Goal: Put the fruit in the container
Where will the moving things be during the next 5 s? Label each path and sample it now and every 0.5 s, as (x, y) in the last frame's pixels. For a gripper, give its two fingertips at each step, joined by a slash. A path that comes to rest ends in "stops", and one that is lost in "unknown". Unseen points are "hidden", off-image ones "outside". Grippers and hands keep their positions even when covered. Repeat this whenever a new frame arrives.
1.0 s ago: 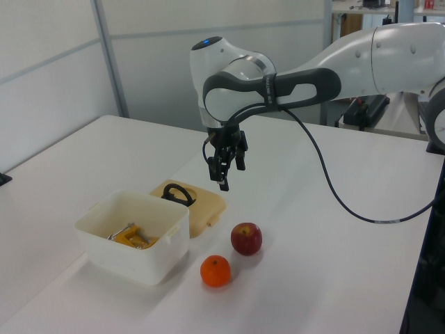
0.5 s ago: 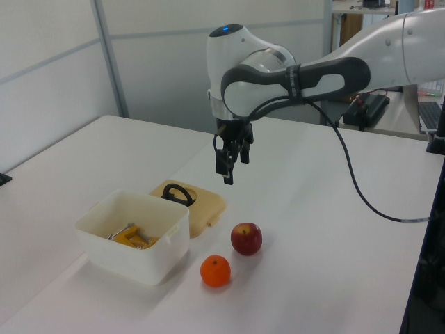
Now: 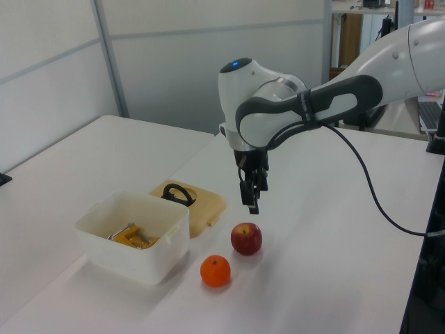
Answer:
red apple: (246, 239) (246, 239) (246, 237) (246, 236) (221, 201) (179, 190) (150, 228) (134, 227) (136, 232) stops
gripper: (263, 189)/(254, 211) (259, 210)/(251, 232) (255, 225)/(247, 248) (254, 232)/(248, 253) (232, 200)/(223, 219) (186, 183)/(170, 200) (179, 190)/(160, 208) (224, 210)/(210, 232) (230, 244)/(220, 270) (227, 249)/(221, 277) (220, 256)/(215, 281)

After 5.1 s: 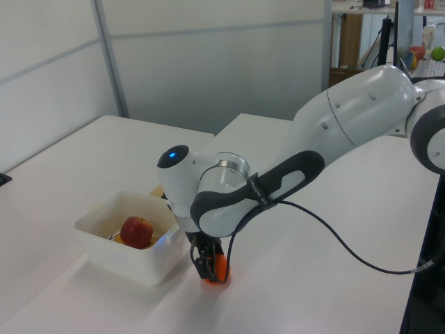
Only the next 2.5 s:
orange: (215, 269) (202, 243) (179, 200) (164, 225) (167, 237) (167, 237)
gripper: (220, 256)/(215, 280) (208, 234)/(201, 257) (189, 191)/(177, 210) (172, 199)/(156, 218) (200, 190)/(183, 213) (231, 178)/(216, 201)

